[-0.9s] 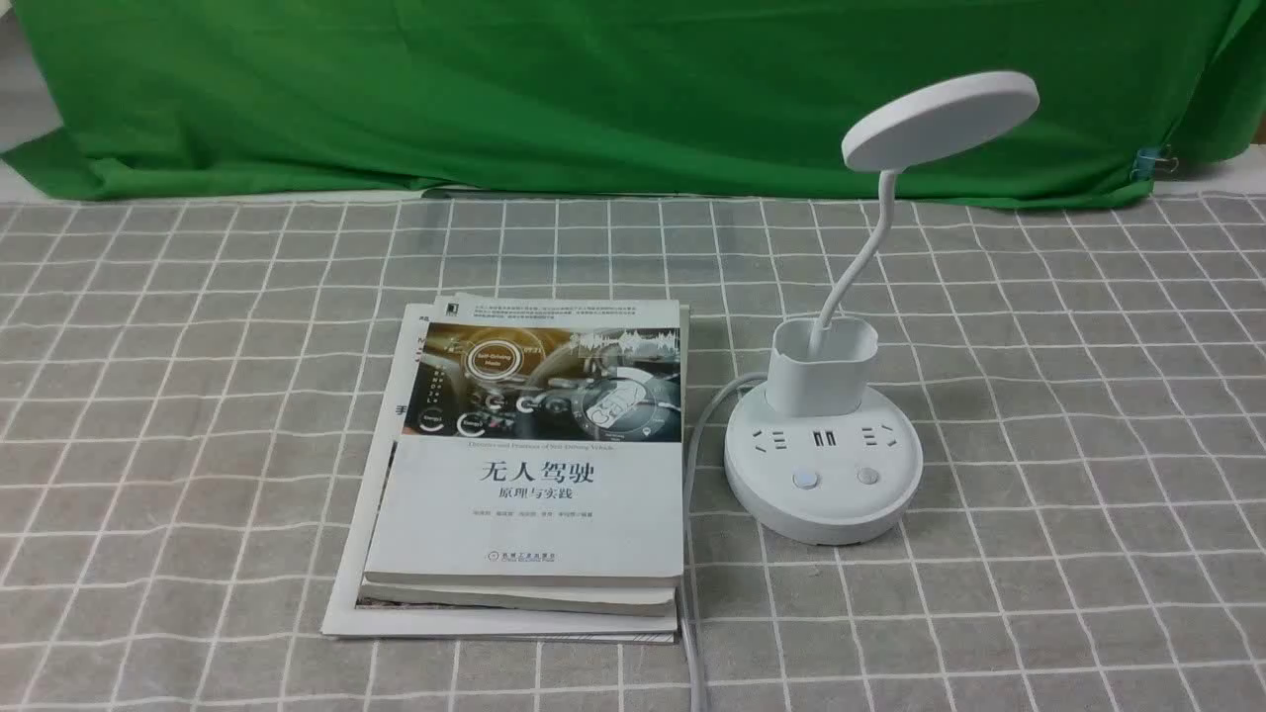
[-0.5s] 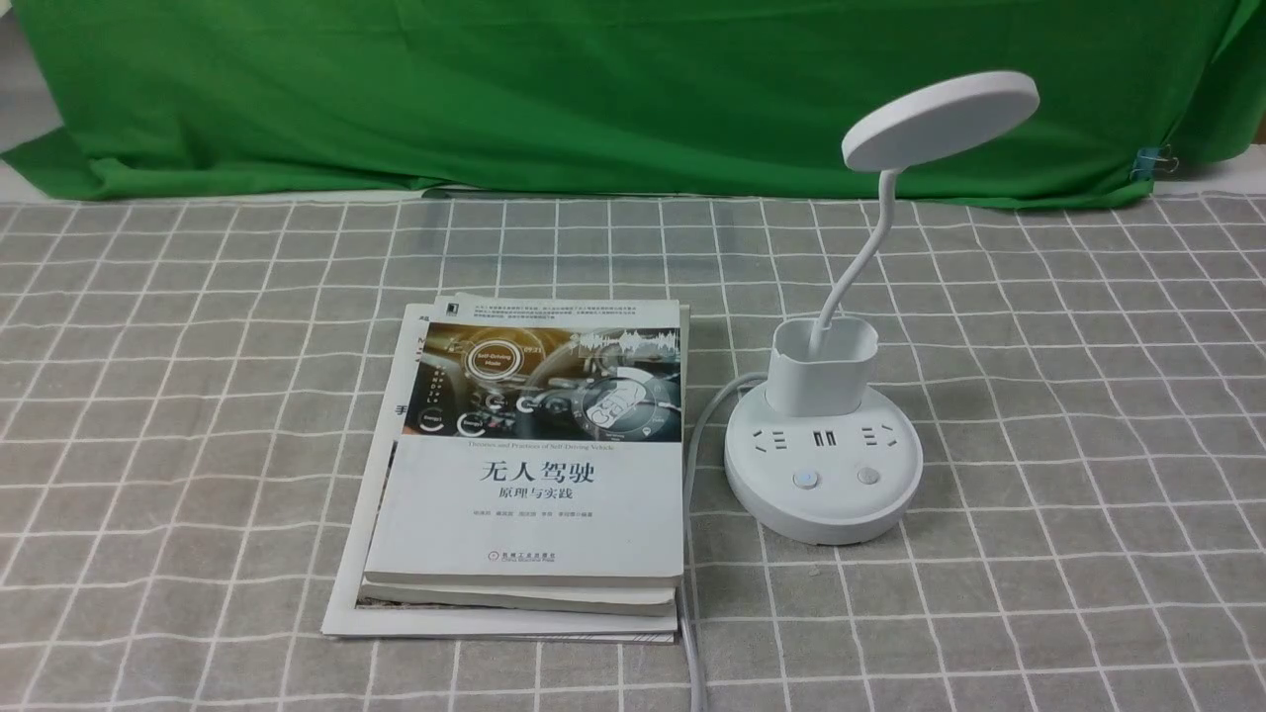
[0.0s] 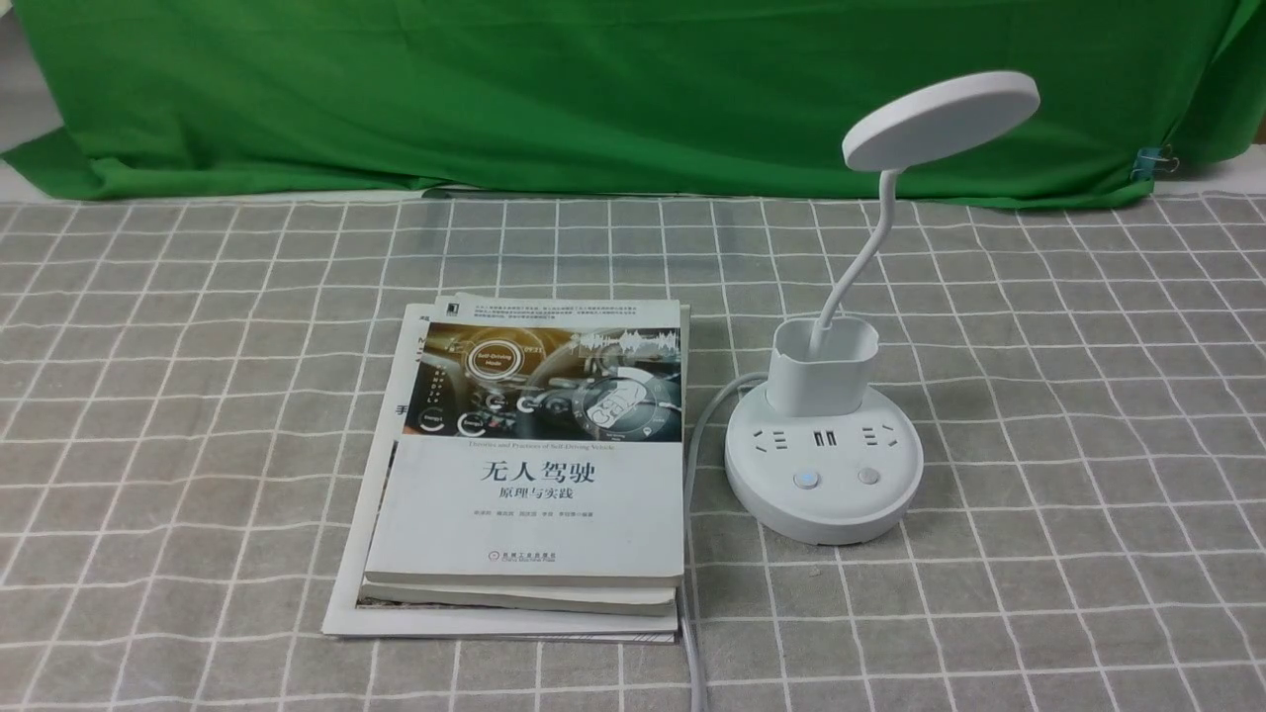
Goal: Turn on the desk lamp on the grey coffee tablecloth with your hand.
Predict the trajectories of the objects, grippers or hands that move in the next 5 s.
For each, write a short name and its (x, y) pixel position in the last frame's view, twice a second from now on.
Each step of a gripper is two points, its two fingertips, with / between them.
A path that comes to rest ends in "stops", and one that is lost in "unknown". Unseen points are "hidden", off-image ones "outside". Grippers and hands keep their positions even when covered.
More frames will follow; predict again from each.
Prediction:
robot's right gripper: outside outside (1213, 559)/(1219, 558) (982, 487)/(988, 485) (895, 492)/(901, 490) (871, 469)/(876, 467) (865, 464)/(870, 462) (863, 424)/(868, 422) (952, 471)/(957, 470) (1117, 493)/(1127, 489) outside

